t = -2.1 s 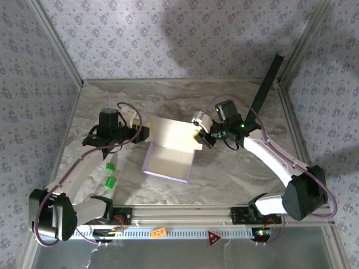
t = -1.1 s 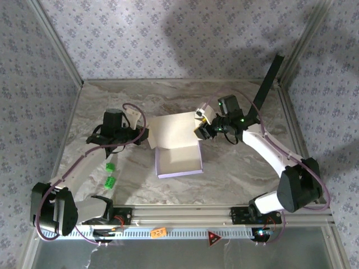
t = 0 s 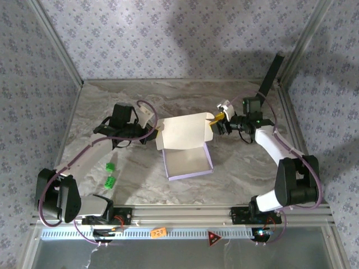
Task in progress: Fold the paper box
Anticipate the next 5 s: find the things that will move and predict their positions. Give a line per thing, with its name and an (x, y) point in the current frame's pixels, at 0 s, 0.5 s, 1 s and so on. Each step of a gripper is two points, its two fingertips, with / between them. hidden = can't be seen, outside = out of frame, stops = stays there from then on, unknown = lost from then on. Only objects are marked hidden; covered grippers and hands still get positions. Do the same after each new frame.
lavender paper box: (186, 146) (184, 147) (184, 147) (182, 145) (179, 141) (180, 133) (181, 127) (181, 133) (182, 139) (183, 138) (185, 138)
robot's left gripper: (158, 132)/(159, 132) (158, 132)/(158, 132) (157, 132)/(159, 133) (157, 133)/(158, 133) (155, 127)/(155, 128) (156, 117)/(156, 117) (159, 109)/(160, 109) (161, 117)/(161, 117) (160, 126)/(160, 126) (160, 136)/(162, 136) (144, 138)/(152, 139)
robot's right gripper: (209, 125)/(214, 119) (208, 126)/(209, 123) (208, 126)/(208, 126) (207, 126)/(208, 126) (204, 124)/(204, 124) (202, 120)/(202, 120) (204, 114)/(204, 114) (204, 122)/(204, 122) (204, 130)/(204, 130) (206, 138)/(206, 138) (208, 141)/(208, 141)

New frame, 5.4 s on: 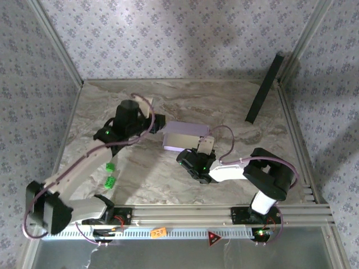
lavender paper box: (186, 137) (186, 137) (186, 136) (185, 138) (184, 139) (184, 140) (184, 140) (184, 140) (184, 140) (179, 154) (176, 156)
robot's left gripper: (156, 115)/(164, 117) (172, 127)/(178, 128) (171, 133)/(177, 134) (171, 140)/(176, 140) (171, 143)/(176, 143) (171, 144)/(176, 144) (167, 135)/(174, 135) (162, 139)/(170, 138) (166, 141)/(168, 140) (158, 158)/(162, 157) (151, 147)/(160, 145)
robot's right gripper: (206, 142)/(209, 143) (208, 143)/(217, 145) (221, 141)/(232, 143) (212, 133)/(223, 134) (200, 137)/(206, 138) (200, 143)/(202, 143) (197, 140)/(204, 141) (201, 140)/(209, 142) (202, 142)/(205, 142) (197, 154)/(201, 154) (194, 146)/(201, 147)

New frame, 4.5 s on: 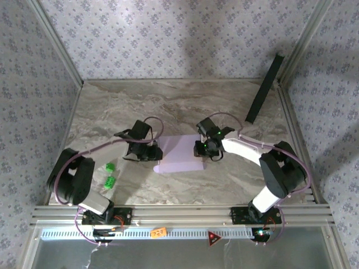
lavender paper box: (179, 154) (176, 156) (177, 156) (177, 163) (176, 164) (176, 164) (176, 164) (175, 163) (175, 163) (174, 157) (175, 153)
robot's left gripper: (158, 158)/(162, 158) (151, 146)/(160, 145) (155, 148)/(161, 146) (152, 158)/(159, 157) (157, 137)/(165, 138) (166, 138)/(173, 142) (165, 143)/(171, 146) (168, 144)/(170, 145) (168, 143)/(170, 144) (168, 141)/(170, 142) (168, 140)/(170, 141)
robot's right gripper: (196, 154)/(201, 154) (194, 146)/(201, 147) (192, 143)/(198, 144) (190, 148)/(196, 148) (190, 148)/(202, 146) (197, 150)/(213, 148) (199, 147)/(215, 145) (198, 146)/(213, 143) (182, 179)/(185, 158) (186, 180)/(182, 160) (180, 165)/(177, 150)

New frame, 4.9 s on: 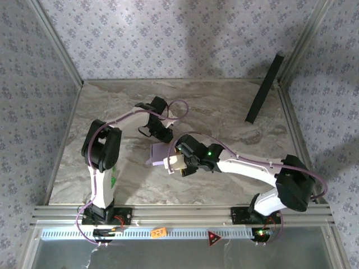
lavender paper box: (175, 154) (176, 149) (179, 149) (182, 150) stops
robot's left gripper: (168, 140)/(170, 141) (167, 141)/(169, 142) (155, 128)/(161, 130) (140, 131)/(147, 131) (123, 126)/(139, 124) (118, 126)/(135, 122) (138, 132)/(154, 132) (146, 141)/(159, 142) (150, 143)/(159, 144) (152, 140)/(161, 140) (154, 139)/(161, 139)
robot's right gripper: (181, 168)/(177, 152) (178, 154)/(175, 143) (179, 148)/(178, 139) (184, 149)/(184, 141) (183, 153)/(184, 138) (185, 131)/(197, 114) (203, 129)/(222, 121) (202, 145)/(217, 143) (203, 144)/(212, 143) stops

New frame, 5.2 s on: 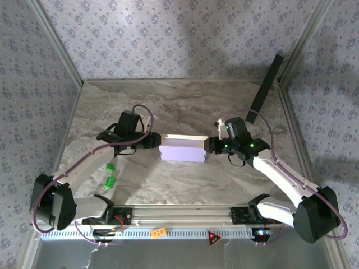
lavender paper box: (182, 149) (183, 147) (182, 147) (178, 149) (169, 153) (169, 153) (169, 153) (170, 155) (171, 157) (173, 159) (173, 160)
robot's left gripper: (155, 140)/(160, 140) (157, 141)/(160, 141) (154, 142)/(159, 143) (151, 125)/(164, 132) (163, 135)/(172, 147) (168, 142)/(173, 155) (168, 146)/(171, 155) (169, 147)/(170, 153) (172, 151)/(174, 157) stops
robot's right gripper: (204, 145)/(211, 144) (205, 144)/(209, 144) (205, 144)/(208, 144) (200, 145)/(202, 144) (191, 146)/(194, 145) (191, 147)/(194, 146) (192, 147)/(194, 146) (194, 147)/(200, 144) (199, 145)/(206, 141) (196, 148)/(199, 146) (198, 147)/(198, 147)

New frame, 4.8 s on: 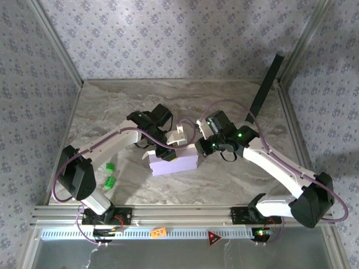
lavender paper box: (173, 160) (173, 160) (174, 160) (175, 156) (176, 152) stops
robot's left gripper: (173, 153)/(175, 158) (173, 153)/(175, 158) (174, 151)/(175, 157) (175, 148)/(177, 154) (170, 131)/(176, 143) (148, 136)/(158, 143) (141, 146)/(150, 149) (146, 146)/(150, 148) (143, 143)/(149, 145) (150, 145)/(151, 145) (151, 144)/(154, 145)

